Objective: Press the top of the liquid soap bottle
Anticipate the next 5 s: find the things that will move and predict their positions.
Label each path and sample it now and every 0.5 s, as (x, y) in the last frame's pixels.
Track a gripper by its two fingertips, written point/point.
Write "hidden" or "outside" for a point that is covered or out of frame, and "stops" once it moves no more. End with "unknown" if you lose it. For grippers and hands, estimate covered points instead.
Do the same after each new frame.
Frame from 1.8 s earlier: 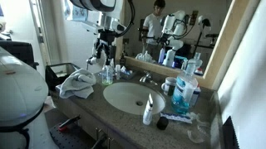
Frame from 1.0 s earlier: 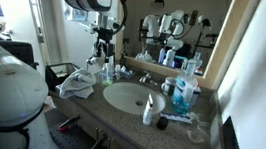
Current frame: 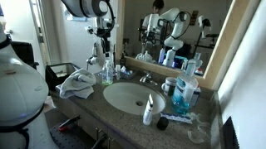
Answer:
gripper: (108, 57)/(105, 53) (111, 57)/(110, 55) (110, 55)/(109, 55) (108, 57)/(108, 56) (107, 57)/(107, 57) (107, 58)/(107, 58) (107, 59)/(107, 59) stops

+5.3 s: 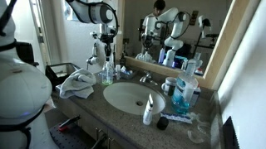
gripper: (108, 61)/(108, 61) (108, 62)/(108, 62) (108, 62)/(108, 62) (108, 62)/(108, 61) (108, 61)/(108, 61) (108, 61)/(108, 61) (109, 60)/(108, 60) (109, 58)/(109, 58) (111, 55)/(111, 55) (112, 48)/(112, 48) (112, 38)/(112, 38)

